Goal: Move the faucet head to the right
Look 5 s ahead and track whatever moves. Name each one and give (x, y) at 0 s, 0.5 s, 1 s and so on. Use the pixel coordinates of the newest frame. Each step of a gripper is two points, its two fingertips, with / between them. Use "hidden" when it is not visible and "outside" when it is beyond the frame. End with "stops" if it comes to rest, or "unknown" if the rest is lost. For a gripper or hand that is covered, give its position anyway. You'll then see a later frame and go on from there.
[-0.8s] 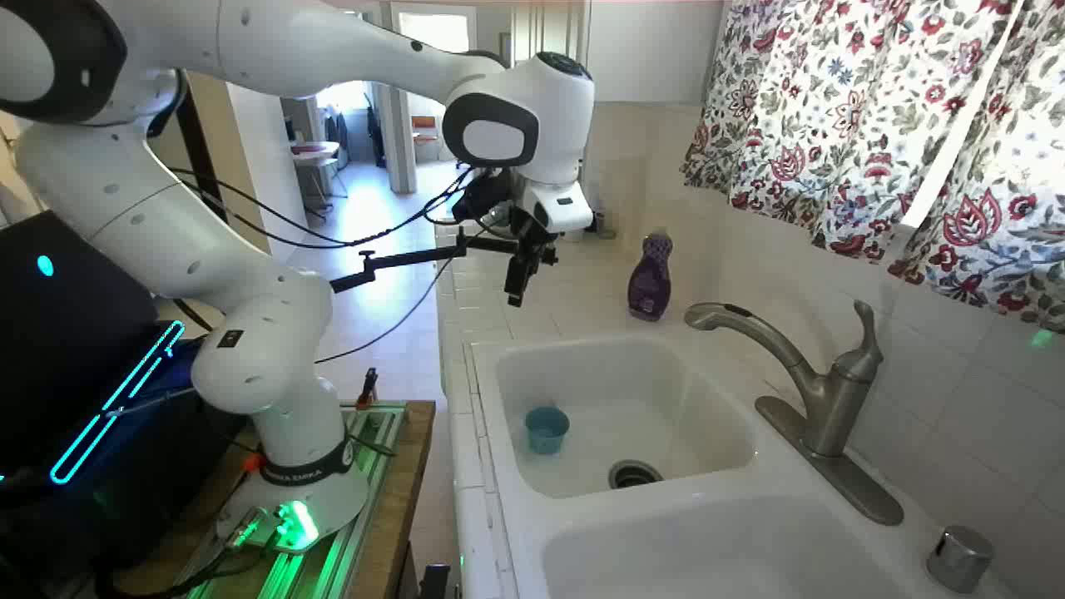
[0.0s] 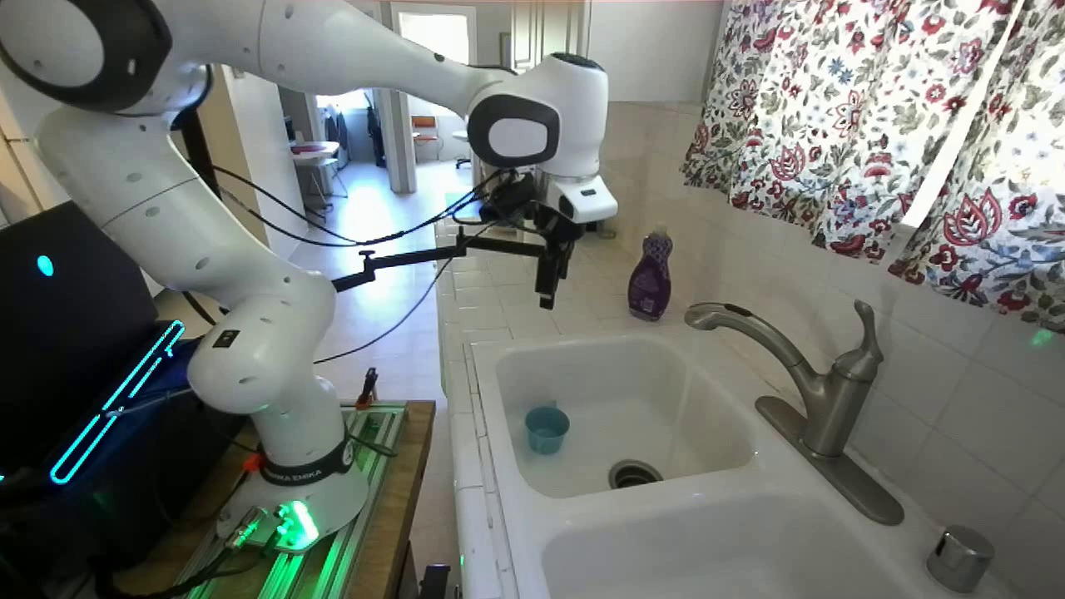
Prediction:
brushed metal faucet spout: (770, 346) (770, 346) (770, 346) (770, 346) (770, 346) (770, 347) (769, 350) (769, 361) (778, 381) (793, 403) (815, 423)
gripper: (547, 308)/(560, 280) (637, 302)/(642, 284) (697, 285)/(697, 280) (718, 290)/(718, 290) (719, 300)/(719, 300) (718, 306)/(718, 306) (716, 310)/(716, 310) (711, 336)/(711, 336) (716, 365)/(716, 365) (742, 392)/(743, 391) (779, 417)/(779, 416)

